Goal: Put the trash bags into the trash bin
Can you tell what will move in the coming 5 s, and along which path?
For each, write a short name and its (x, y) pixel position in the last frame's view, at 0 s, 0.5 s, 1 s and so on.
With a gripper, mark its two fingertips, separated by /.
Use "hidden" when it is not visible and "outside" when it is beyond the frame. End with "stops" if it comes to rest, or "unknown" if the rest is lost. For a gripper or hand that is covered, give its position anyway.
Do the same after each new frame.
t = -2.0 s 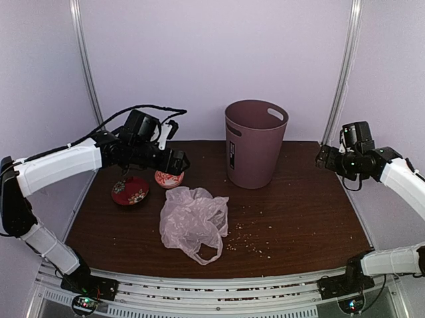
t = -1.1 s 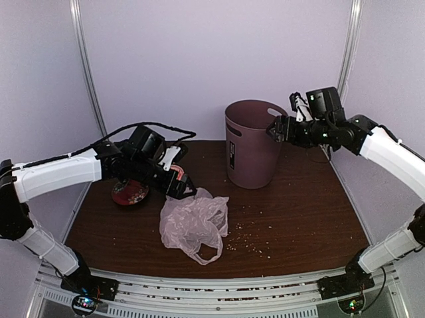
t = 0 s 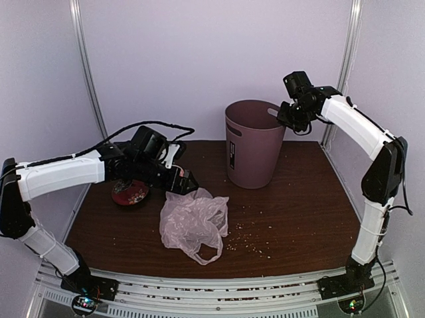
mauve trash bin: (255, 143) (255, 151) (273, 170) (271, 170) (271, 170) (275, 169) (290, 166) (302, 162) stops
robot's left gripper: (177, 183)/(198, 187) (176, 185)/(197, 190) (165, 202)/(184, 211) (164, 212)/(181, 223) (184, 186)/(203, 195) (221, 181)/(239, 186) (251, 181)/(269, 186) (262, 181)/(279, 183) (197, 172)/(213, 180) (193, 240)/(200, 254) (211, 251)/(218, 268)
robot's right gripper: (282, 122)/(290, 126) (288, 127)/(289, 127) (306, 140)/(307, 141) (302, 120)/(322, 128) (307, 132)/(321, 139) (312, 137)/(322, 142) (311, 135)/(321, 140) (307, 140)/(317, 145) (271, 172)/(280, 171) (234, 210)/(243, 206) (235, 214)/(246, 211)

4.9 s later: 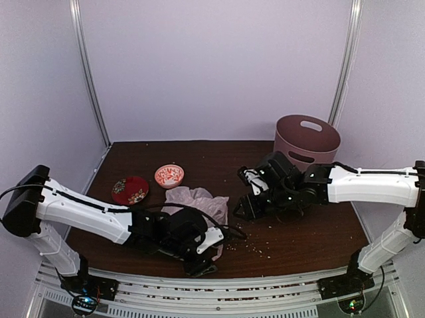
pink plastic trash bag: (194, 222) (196, 220) (197, 215) (195, 214) (195, 213) (195, 213) (196, 213) (214, 191) (213, 207) (203, 171) (196, 135)
robot's left gripper: (209, 252)/(216, 269) (226, 255)/(227, 256) (217, 223)/(217, 224) (209, 220)/(209, 221) (209, 219)/(209, 219) (208, 214)/(209, 215) (207, 213)/(208, 213) (196, 212)/(197, 212) (185, 204)/(185, 204) (193, 94)/(193, 94) (182, 242)/(182, 243)
robot's right gripper: (234, 214)/(245, 211) (244, 217)/(255, 215) (218, 214)/(236, 213) (212, 205)/(231, 204) (219, 216)/(234, 215) (215, 214)/(227, 215) (226, 220)/(228, 220) (230, 177)/(231, 177) (227, 187)/(228, 187) (201, 111)/(201, 111) (239, 236)/(239, 236)

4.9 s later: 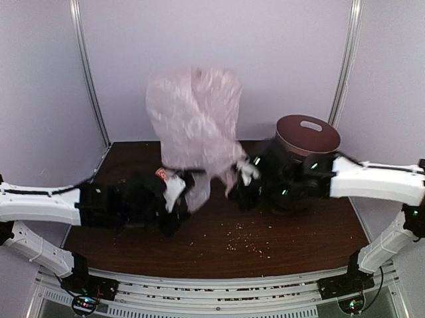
pink plastic trash bag: (195, 127) (207, 184) (217, 180) (212, 155) (216, 181) (221, 199) (218, 105) (203, 124) (216, 172) (227, 161) (212, 62)
robot's left gripper: (189, 211)/(190, 212) (203, 161)/(203, 161) (199, 111)/(199, 111) (195, 55)/(195, 55) (207, 203)/(207, 203) (203, 166)/(203, 166) (207, 72)/(208, 72) (194, 190)/(195, 191) (194, 159)/(194, 160) (202, 109)/(203, 109) (177, 99)/(178, 99)
robot's right gripper: (229, 195)/(230, 195) (218, 168)/(218, 168) (217, 122)/(217, 122) (248, 58)/(249, 58) (246, 226)/(246, 226) (235, 166)/(235, 166) (214, 80)/(214, 80) (240, 182)/(240, 182) (240, 167)/(240, 166) (227, 102)/(228, 102) (260, 110)/(261, 110)

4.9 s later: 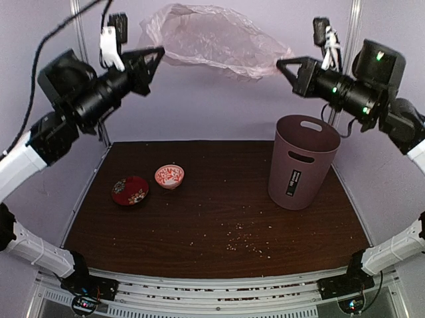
pink plastic trash bag: (211, 41) (218, 195) (219, 131) (217, 63) (205, 104) (213, 189) (215, 193) (215, 199) (212, 201) (215, 199) (222, 186)
robot's left gripper: (170, 57)/(171, 58) (167, 168)/(168, 168) (192, 132)/(193, 132) outside (175, 177)/(175, 177) (178, 136)/(178, 136) (181, 122)/(182, 122) (170, 113)/(170, 113) (183, 117)/(183, 117) (190, 109)/(190, 109) (192, 92)/(192, 92)
robot's right gripper: (270, 71)/(270, 71) (258, 197)/(259, 197) (239, 125)/(239, 125) (270, 21)/(270, 22) (244, 201)/(244, 201) (239, 154)/(247, 152) (279, 120)/(299, 123) (273, 146)/(290, 145) (273, 117)/(290, 119) (270, 132)/(287, 133) (269, 142)/(280, 142)

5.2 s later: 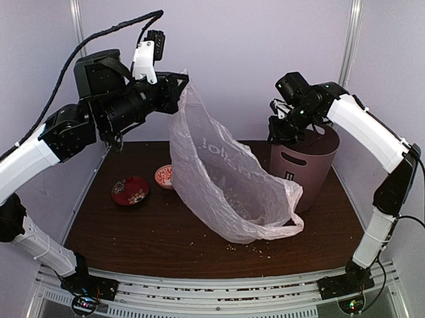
mauve trash bin: (301, 164) (288, 167) (266, 173) (254, 177) stops
pink plastic trash bag: (224, 178) (193, 139) (153, 124) (145, 122) (157, 121) (194, 114) (190, 124) (184, 127) (177, 124) (172, 116) (174, 102)
robot's left gripper: (186, 78)/(186, 78) (156, 24)/(156, 24) (139, 6)/(140, 6) outside outside outside outside outside outside outside outside
robot's right gripper: (269, 142)/(274, 143) (261, 145)/(263, 145) (236, 156)/(238, 156) (215, 157)/(226, 156) (250, 106)/(265, 113) (291, 81)/(296, 95) (308, 70)/(305, 87) (274, 112)/(272, 122) (254, 130)/(256, 136) (250, 136)/(251, 136) (246, 41)/(247, 42)

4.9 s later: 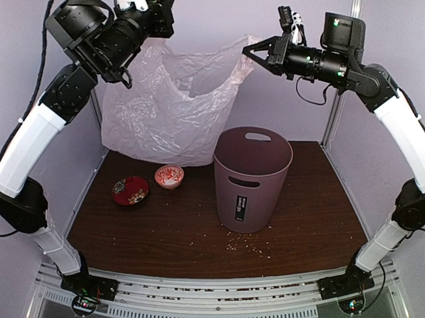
pink plastic trash bag: (170, 107) (198, 68) (275, 91) (275, 108) (255, 113) (252, 112) (251, 110) (250, 110) (247, 110) (235, 112) (221, 119)
robot's left gripper: outside outside (239, 9)/(240, 9) (233, 64)/(233, 64) (172, 64)/(173, 64) (177, 73)/(178, 73) (174, 77)/(175, 77) (172, 78)/(172, 78) (164, 74)/(164, 74) (165, 78)/(165, 78) (165, 70)/(166, 70)
robot's right gripper: (244, 51)/(245, 51) (286, 1)/(286, 1) outside (287, 24)/(287, 24) (250, 38)/(253, 42) (302, 30)/(309, 49) (323, 89)/(331, 97) (320, 97)/(327, 103) (317, 121)/(323, 124) (284, 127)/(288, 130) (240, 142)/(244, 143)

